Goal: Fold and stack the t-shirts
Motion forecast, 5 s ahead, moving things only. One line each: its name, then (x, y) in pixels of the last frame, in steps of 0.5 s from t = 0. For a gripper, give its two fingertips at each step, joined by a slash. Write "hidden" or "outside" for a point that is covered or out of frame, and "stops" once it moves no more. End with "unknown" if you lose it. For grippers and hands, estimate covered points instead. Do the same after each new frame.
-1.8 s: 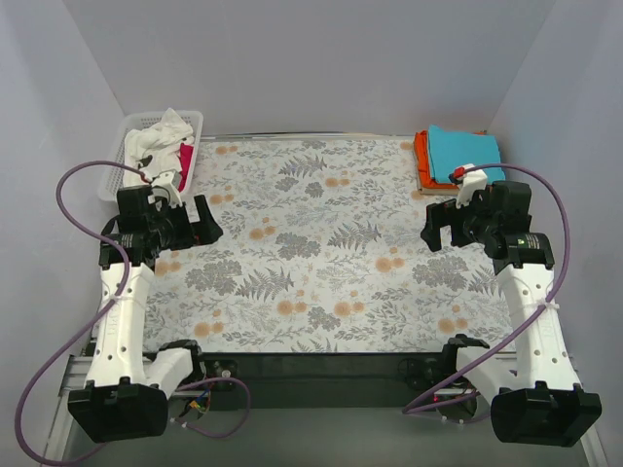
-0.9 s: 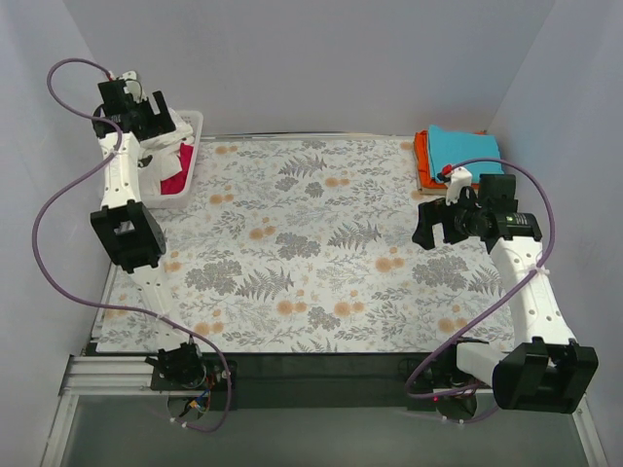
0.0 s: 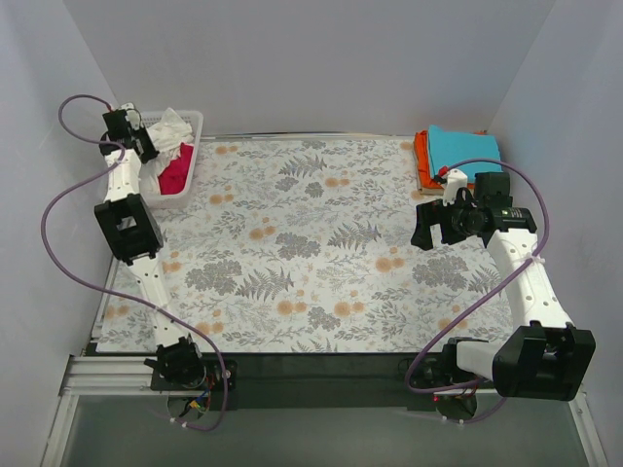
white t-shirt: (158, 148) (146, 117) (200, 168) (253, 220) (296, 261) (296, 261) (297, 259) (312, 251) (340, 248) (332, 262) (326, 269)
robot's left gripper: (154, 154)/(157, 153) (124, 75)/(127, 75) (187, 6)/(191, 7) (254, 143)/(257, 144) (215, 205)/(232, 206) (263, 284)/(275, 306) (266, 291)/(276, 316) (272, 275)/(273, 278) (238, 208)/(240, 210) (237, 249)/(238, 251) (229, 228)/(243, 230)
robot's right gripper: (413, 240)/(442, 231) (413, 239)/(442, 229) (414, 236)/(443, 225) (414, 237)/(443, 226) (411, 253)/(429, 242) (389, 264)/(406, 251) (391, 248)/(393, 246) (407, 234)/(407, 234) (451, 208)/(452, 208) (468, 211)/(468, 211) (432, 223)/(433, 223)

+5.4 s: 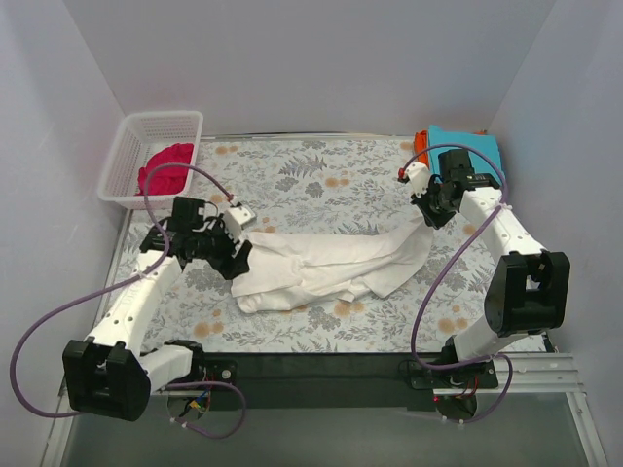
white t-shirt: (329, 267) (329, 267) (329, 267) (324, 257) (321, 240) (316, 200) (307, 234) (319, 273) (323, 259) (323, 243) (323, 243)
robot's left gripper: (236, 252)/(249, 269) (243, 275)/(253, 295) (242, 276)/(249, 289) (248, 258)/(251, 262) (209, 176)/(213, 178) (149, 132)/(154, 133) (44, 163)/(52, 163) (171, 143)/(176, 144) (231, 152)/(234, 152) (226, 157)/(239, 158) (219, 217)/(235, 217)
robot's right gripper: (428, 223)/(428, 223) (428, 222)/(428, 222) (429, 222)/(429, 222) (428, 222)/(429, 222) (439, 191)/(439, 191) (497, 139)/(498, 138) (568, 134)/(569, 134) (459, 152)/(459, 152) (417, 162)/(418, 161) (409, 157)/(427, 144) (418, 222)/(425, 216)

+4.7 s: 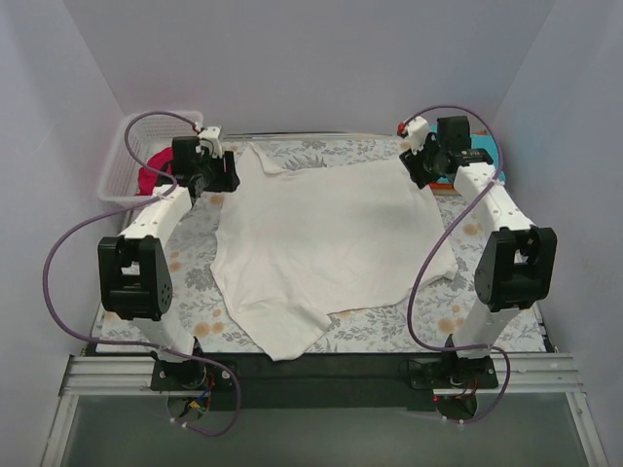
white t-shirt: (323, 243) (323, 243) (313, 247) (316, 254) (322, 255) (321, 254) (321, 254) (321, 254) (319, 253) stops
robot's left gripper: (222, 180)/(238, 181) (219, 227)/(232, 227) (203, 226)/(205, 226) (240, 232)/(244, 234) (228, 209)/(241, 212) (226, 215)/(234, 215) (228, 226)/(234, 225) (210, 222)/(215, 222) (226, 220)/(232, 220) (228, 221)/(234, 221) (203, 212)/(209, 214)
robot's right gripper: (413, 178)/(425, 168) (420, 237)/(425, 232) (408, 275)/(411, 270) (427, 271)/(431, 267) (423, 233)/(428, 229) (414, 232)/(418, 229) stops

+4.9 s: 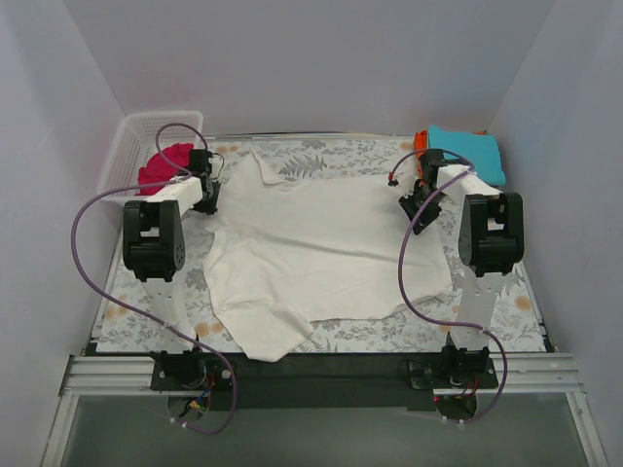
white t-shirt: (315, 252) (315, 252) (315, 252) (315, 252) (315, 252) (316, 252) (316, 251) (316, 250) (312, 244) (308, 237) (306, 234)
robot's left gripper: (202, 211)/(209, 212) (206, 187)/(215, 189) (252, 174)/(267, 174) (264, 186)/(278, 186) (269, 179)/(279, 179) (273, 176)/(275, 176) (289, 155)/(297, 155) (274, 165)/(286, 166) (246, 198)/(257, 198) (222, 173)/(232, 171) (225, 163)/(240, 162)
robot's right gripper: (416, 233)/(418, 231) (410, 217)/(413, 215) (407, 192)/(408, 191) (408, 198)/(409, 198) (408, 200)/(409, 199) (408, 200)/(409, 199) (408, 203)/(409, 202) (408, 206)/(409, 205) (408, 210)/(409, 209) (404, 206)/(405, 206) (395, 201)/(401, 198)

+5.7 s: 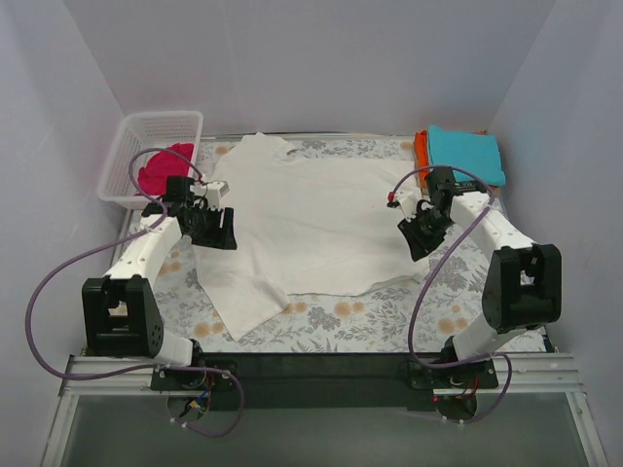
white t-shirt: (305, 230) (305, 230) (305, 230) (305, 230) (305, 230) (310, 234) (312, 238) (311, 238) (311, 238) (310, 240) (308, 244)
robot's left gripper: (220, 244)/(236, 246) (215, 253)/(232, 256) (215, 254)/(232, 257) (216, 258)/(233, 260) (215, 260)/(232, 262) (214, 263)/(230, 267) (216, 275)/(225, 277) (200, 288)/(206, 289) (194, 266)/(206, 269) (206, 249)/(218, 250) (199, 282)/(211, 284)
robot's right gripper: (413, 259)/(417, 255) (411, 267)/(417, 263) (413, 272)/(423, 267) (418, 275)/(422, 273) (423, 273)/(423, 273) (435, 307)/(437, 306) (428, 274)/(429, 273) (419, 289)/(426, 286) (416, 269)/(424, 263) (409, 249)/(416, 245) (406, 251)/(413, 246)

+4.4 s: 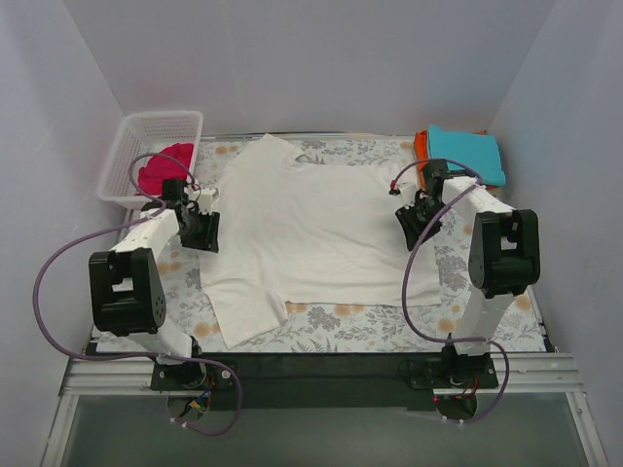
robot's left gripper: (206, 249)/(218, 250) (199, 282)/(211, 284) (199, 234)/(215, 238) (216, 177)/(230, 178) (217, 177)/(232, 177) (217, 173)/(232, 173) (221, 172)/(235, 171) (221, 167)/(233, 167) (236, 168)/(239, 168) (232, 157)/(234, 158) (217, 160)/(220, 161)
robot's right gripper: (409, 249)/(416, 245) (406, 251)/(413, 246) (405, 222)/(412, 217) (405, 164)/(411, 161) (406, 167)/(413, 164) (407, 168)/(409, 168) (406, 168)/(406, 168) (406, 168)/(406, 168) (406, 168)/(406, 168) (407, 168)/(407, 167) (415, 163)/(415, 163)

